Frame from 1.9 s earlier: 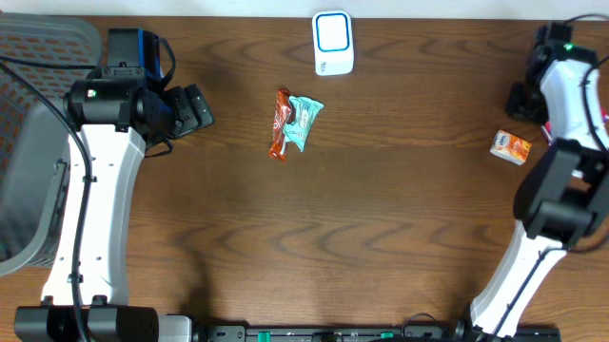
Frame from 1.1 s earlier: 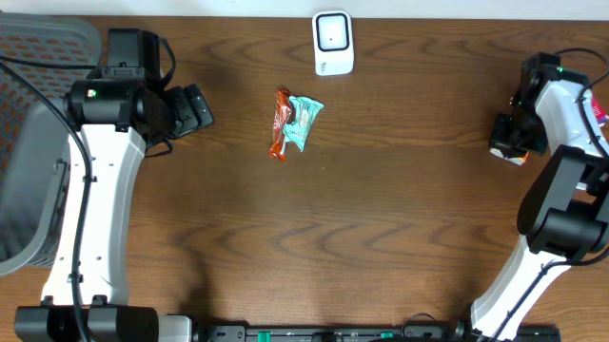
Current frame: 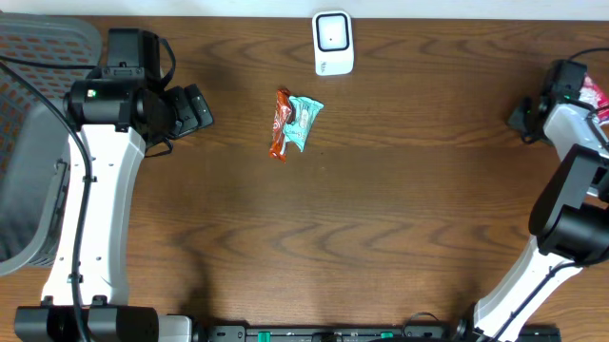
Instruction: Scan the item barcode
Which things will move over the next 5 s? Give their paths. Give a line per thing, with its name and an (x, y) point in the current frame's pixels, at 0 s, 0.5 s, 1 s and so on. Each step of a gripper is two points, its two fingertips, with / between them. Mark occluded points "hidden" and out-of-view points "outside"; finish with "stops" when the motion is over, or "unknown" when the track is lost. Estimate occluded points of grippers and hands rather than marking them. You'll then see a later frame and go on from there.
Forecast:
robot's right gripper: (530, 123)/(530, 123) (534, 121)/(539, 124) (452, 71)/(480, 83) (353, 92)/(392, 94) (312, 94)/(352, 91) (278, 111)/(319, 106) (287, 116)/(317, 114) (292, 114)/(315, 113) (293, 119)/(315, 119) (297, 121)/(317, 121) (314, 122)/(319, 122)

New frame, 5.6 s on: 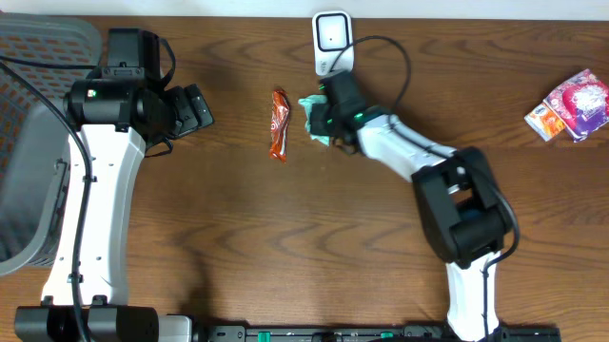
teal snack packet: (317, 119) (328, 129) (341, 134) (354, 135) stops
robot's right gripper: (319, 118)/(320, 118) (333, 126)/(334, 126) (339, 137)/(342, 140) (363, 137)/(373, 145) (370, 119)/(388, 125) (336, 119)/(364, 120) (321, 126)/(355, 119) (316, 126)/(350, 117) (318, 124)/(352, 118) (326, 112)/(358, 111) (319, 125)/(351, 120)

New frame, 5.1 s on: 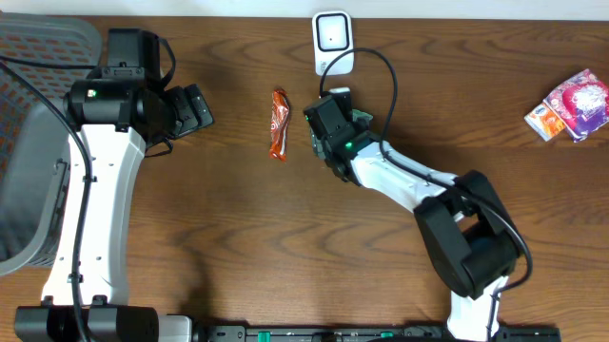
teal snack packet: (350, 134) (346, 131) (339, 126) (332, 121) (337, 129) (340, 136) (331, 138) stops
robot's right gripper: (323, 131)/(356, 126) (328, 133)/(358, 129) (339, 136)/(351, 134) (331, 123)/(335, 123) (337, 135)/(339, 137) (354, 132)/(362, 141) (344, 114)/(362, 116) (326, 117)/(350, 116) (328, 117)/(350, 115) (325, 117)/(347, 114) (318, 119)/(353, 114)

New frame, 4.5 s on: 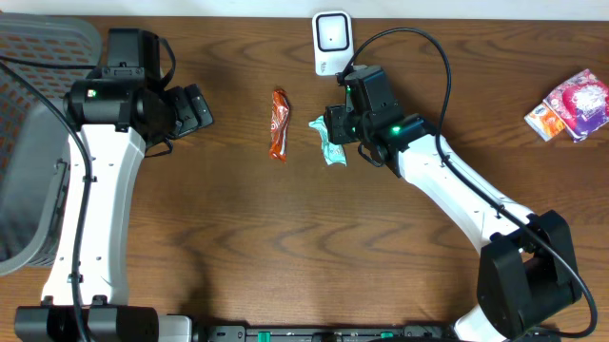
teal snack packet: (329, 139) (329, 139) (329, 139) (329, 139) (329, 139) (329, 139) (329, 139) (329, 139) (329, 139) (331, 136) (337, 121)
robot's right gripper: (325, 117)/(347, 114) (319, 118)/(352, 114) (313, 120)/(355, 113) (314, 120)/(355, 114) (311, 120)/(354, 114) (307, 122)/(343, 116) (297, 125)/(323, 117) (293, 143)/(318, 129) (313, 150)/(336, 135) (335, 142)/(344, 137) (333, 133)/(338, 131)

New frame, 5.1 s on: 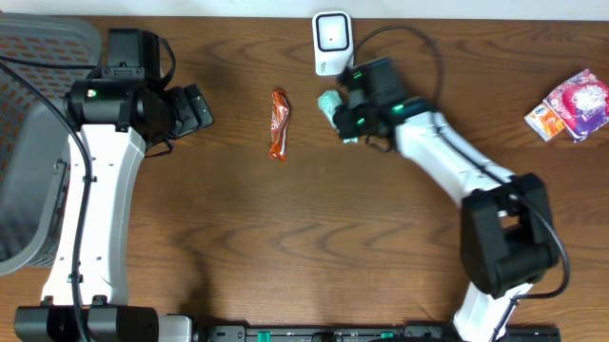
teal snack packet: (339, 116) (338, 138) (361, 146) (381, 148) (385, 150) (385, 150) (385, 150) (371, 115) (357, 80) (350, 50) (376, 41)
robot's right gripper: (336, 120)/(340, 119) (334, 139)/(337, 141) (357, 148)/(367, 153) (384, 146)/(403, 150) (339, 136)/(359, 134) (356, 114)/(379, 114) (373, 134)/(394, 135) (375, 148)/(391, 150) (375, 115)/(377, 115) (337, 26)/(339, 25) (333, 22)/(335, 22)

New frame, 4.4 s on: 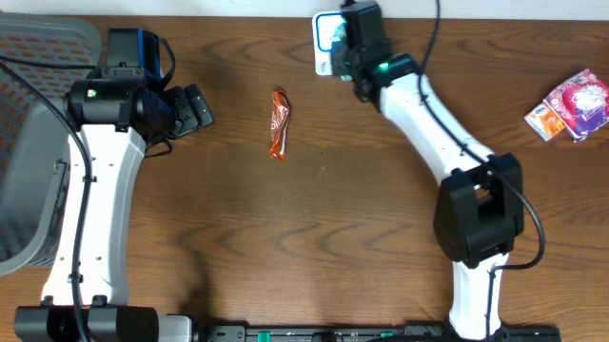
teal snack packet: (345, 51) (371, 43) (396, 34) (450, 53) (548, 115) (587, 143) (581, 154) stops
robot's right gripper: (345, 41)/(347, 41) (333, 14)/(335, 14) (354, 28)/(356, 28) (499, 60)/(501, 60) (590, 120)/(592, 122) (600, 133)/(603, 136) (577, 131)/(593, 149) (562, 42)/(579, 68) (387, 52)/(422, 66) (279, 102)/(314, 102) (262, 123)/(296, 117)

